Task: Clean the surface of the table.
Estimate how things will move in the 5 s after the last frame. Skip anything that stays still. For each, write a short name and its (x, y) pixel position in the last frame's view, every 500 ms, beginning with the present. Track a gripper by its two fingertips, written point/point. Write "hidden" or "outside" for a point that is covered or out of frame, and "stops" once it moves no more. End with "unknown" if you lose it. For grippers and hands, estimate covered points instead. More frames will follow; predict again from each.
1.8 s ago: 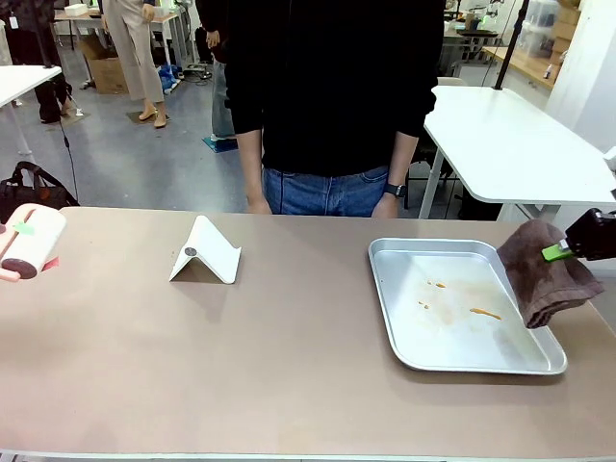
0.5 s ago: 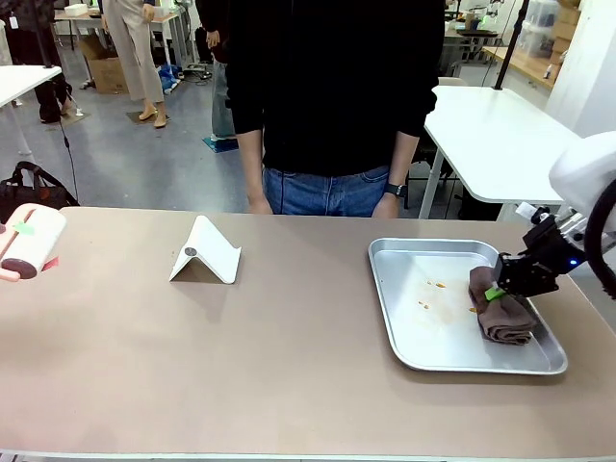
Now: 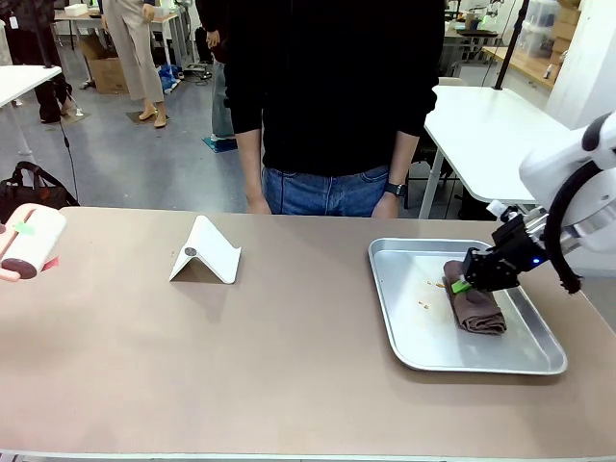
brown folded cloth: (475, 297) (449, 297) (433, 300) (423, 302) (436, 297) (460, 292) (470, 289) (473, 265) (502, 224) (559, 231) (593, 255)
robot's right gripper: (458, 294)/(455, 291) (431, 294)/(427, 292) (406, 304)/(402, 302) (407, 304)/(404, 303) (428, 297)/(424, 295) (465, 293)/(461, 291) (484, 294)/(480, 292) (470, 259)/(467, 257) (505, 207)/(506, 202) (575, 213)/(580, 207) outside

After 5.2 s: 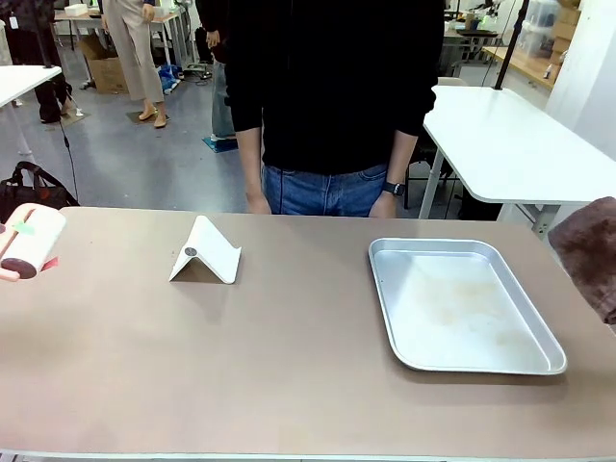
brown folded cloth: (599, 258) (604, 256) (605, 256) (603, 256) (534, 236) (434, 236) (364, 249) (352, 254) (319, 260) (287, 289) (298, 281)
pink lint roller with black handle: (10, 234) (10, 234) (10, 234) (12, 232) (57, 208) (133, 192) (190, 188) (201, 196) (217, 213) (218, 223) (217, 232)
robot's left gripper: outside outside outside outside outside (108, 157)/(103, 167) (178, 171)/(173, 180) (172, 171)/(167, 180) (199, 195)/(193, 203) (201, 205)/(195, 212) (200, 214)/(194, 221)
robot's right gripper: outside outside outside outside (567, 222)/(570, 215) (433, 202)/(434, 197) (355, 240)/(353, 236) (356, 241)/(354, 237) (314, 249)/(311, 246) (285, 274)/(282, 271) (306, 270)/(302, 267)

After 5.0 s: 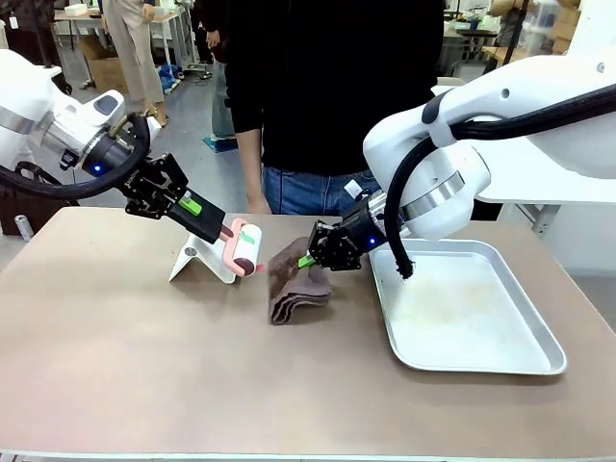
brown folded cloth: (298, 281) (318, 288) (329, 292) stops
pink lint roller with black handle: (217, 232) (212, 236) (208, 239) (205, 241) (205, 241) (208, 242) (209, 243) (209, 243) (209, 241) stops
robot's right gripper: (306, 270)/(302, 267) (334, 286)/(330, 284) (340, 285)/(336, 284) stops

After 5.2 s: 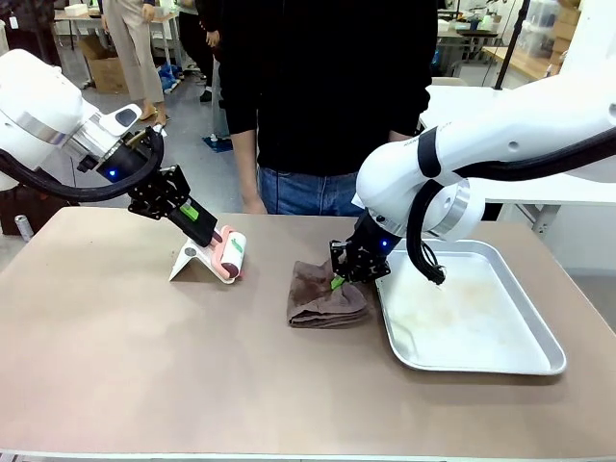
robot's left gripper: (197, 219)/(190, 224) (199, 220)/(191, 225) (199, 220)/(191, 225) (199, 220)/(191, 225) (197, 221)/(189, 227) (202, 213)/(176, 231) (201, 215)/(178, 231) (197, 203)/(166, 225) (176, 181)/(145, 206) (117, 177)/(94, 213) (4, 191)/(23, 235)
robot's right gripper: (339, 289)/(334, 288) (339, 290)/(334, 288) (339, 290)/(335, 288) (338, 291)/(334, 289) (338, 292)/(332, 290) (344, 294)/(328, 287) (348, 295)/(323, 284) (354, 288)/(318, 272) (364, 262)/(327, 245) (406, 238)/(379, 205) (508, 226)/(523, 167)

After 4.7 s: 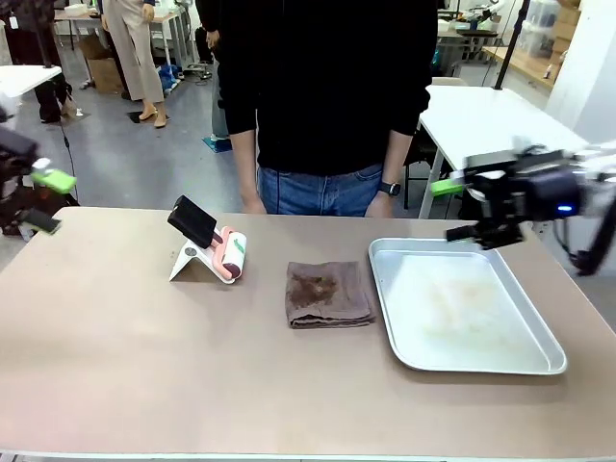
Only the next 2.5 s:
robot's left gripper: (75, 188)/(63, 226) outside/(4, 231) outside stops
robot's right gripper: (440, 236)/(428, 191) (538, 237)/(560, 176) (539, 258)/(556, 199) stops

